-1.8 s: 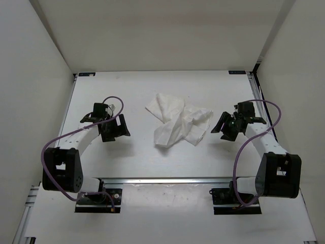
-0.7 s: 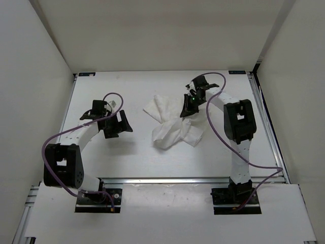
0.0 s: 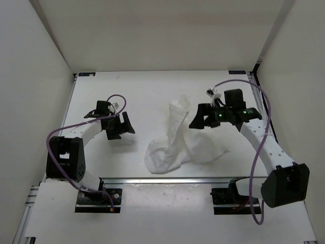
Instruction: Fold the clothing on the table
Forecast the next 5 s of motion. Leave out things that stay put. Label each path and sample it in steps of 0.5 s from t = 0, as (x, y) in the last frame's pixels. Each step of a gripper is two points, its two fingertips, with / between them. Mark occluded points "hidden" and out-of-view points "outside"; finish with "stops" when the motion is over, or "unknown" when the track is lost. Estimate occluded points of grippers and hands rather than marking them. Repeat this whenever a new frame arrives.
white pleated skirt: (179, 143) (183, 142) (186, 141) (186, 141) (187, 139) (176, 133) (170, 149) (170, 159) (175, 154) (174, 154) (173, 148)
robot's left gripper: (121, 137)/(134, 132) (130, 137)/(142, 133) (127, 136)/(139, 131) (126, 140)/(138, 134) (127, 139)/(138, 133) (122, 135)/(132, 128) (126, 136)/(137, 129) (136, 138)/(146, 131) (139, 152)/(148, 142) (142, 170)/(149, 159) (151, 165)/(151, 165)
robot's right gripper: (189, 126)/(200, 124) (193, 122)/(205, 124) (182, 115)/(191, 116) (182, 120)/(191, 124) (187, 124)/(187, 124) (153, 98)/(153, 98) (200, 141)/(200, 141) (204, 161)/(204, 161) (205, 141)/(205, 141) stops

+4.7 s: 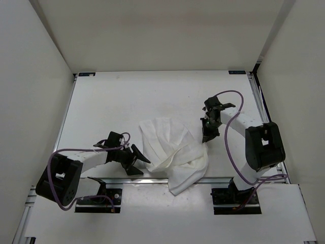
white pleated skirt: (174, 154) (172, 144) (171, 135) (171, 135) (171, 135) (171, 135) (178, 123) (173, 119) (169, 121) (170, 119) (175, 101)
robot's left gripper: (143, 173)/(150, 163) (151, 159)/(151, 159) (146, 128)/(147, 124) (133, 133)/(137, 125) (138, 155)/(142, 148) (144, 143)/(144, 143) (148, 113)/(148, 113) (148, 88)/(148, 88) (138, 81)/(138, 81) (142, 95)/(142, 95) (149, 69)/(149, 69)
robot's right gripper: (204, 141)/(204, 141) (206, 140)/(206, 140) (197, 143)/(197, 143) (197, 139)/(197, 139) (197, 139)/(197, 139) (197, 139)/(197, 139) (202, 117)/(202, 117) (208, 103)/(208, 103) (216, 103)/(216, 103) (215, 109)/(215, 109) (215, 80)/(215, 80)

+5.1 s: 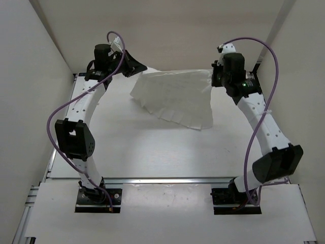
white pleated skirt: (176, 97) (174, 117) (172, 137) (174, 129) (172, 126) (163, 139) (165, 150) (162, 156) (161, 157) (161, 156) (162, 154)
robot's left gripper: (146, 68)/(146, 68) (143, 92)/(143, 92) (144, 95)/(144, 95) (153, 93)/(153, 93) (152, 97)/(152, 97) (141, 108)/(141, 108) (136, 135)/(136, 135) (116, 143)/(124, 138) (127, 137)/(130, 136) (132, 143)/(134, 142) (136, 136)/(137, 135)
robot's right gripper: (214, 78)/(214, 78) (203, 116)/(203, 116) (216, 105)/(216, 105) (212, 104)/(212, 104) (208, 102)/(208, 102) (196, 133)/(196, 133) (198, 150)/(198, 150) (202, 159)/(208, 160) (191, 150)/(192, 150) (189, 139)/(190, 139) (184, 133)/(185, 133)

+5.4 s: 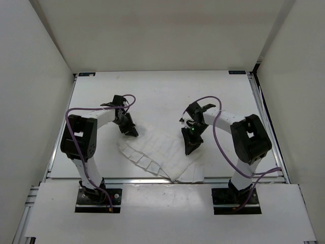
white pleated skirt: (162, 152) (171, 143) (177, 129) (175, 125) (171, 125) (168, 125) (182, 132) (180, 132) (172, 132) (167, 132) (162, 130)
robot's left gripper: (136, 135)/(138, 134) (146, 131)/(147, 131) (151, 121)/(152, 120) (145, 120)/(146, 119) (144, 120)/(145, 119) (143, 121)/(144, 120) (155, 133)/(156, 133) (158, 135)/(159, 135) (154, 133)/(155, 132) (153, 132)/(154, 132) (148, 130)/(149, 129)
robot's right gripper: (186, 154)/(187, 154) (197, 127)/(197, 127) (201, 108)/(209, 109) (209, 125)/(219, 127) (202, 122)/(211, 124) (196, 125)/(196, 125) (211, 124)/(211, 124) (199, 114)/(199, 114) (170, 123)/(170, 123) (158, 120)/(158, 120) (159, 114)/(160, 115)

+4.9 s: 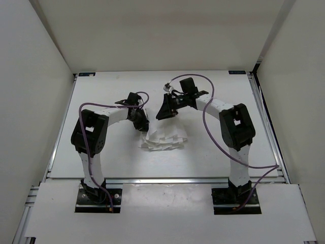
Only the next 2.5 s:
robot's left gripper: (150, 131)/(151, 130) (132, 101)/(134, 100) (155, 120)/(156, 120) (134, 134)/(134, 133) (127, 114)/(131, 112) (124, 139)/(131, 137)
robot's right gripper: (156, 117)/(158, 118) (176, 106)/(177, 106) (167, 127)/(167, 127) (172, 132)/(172, 132) (182, 113)/(188, 113) (210, 135)/(217, 138)

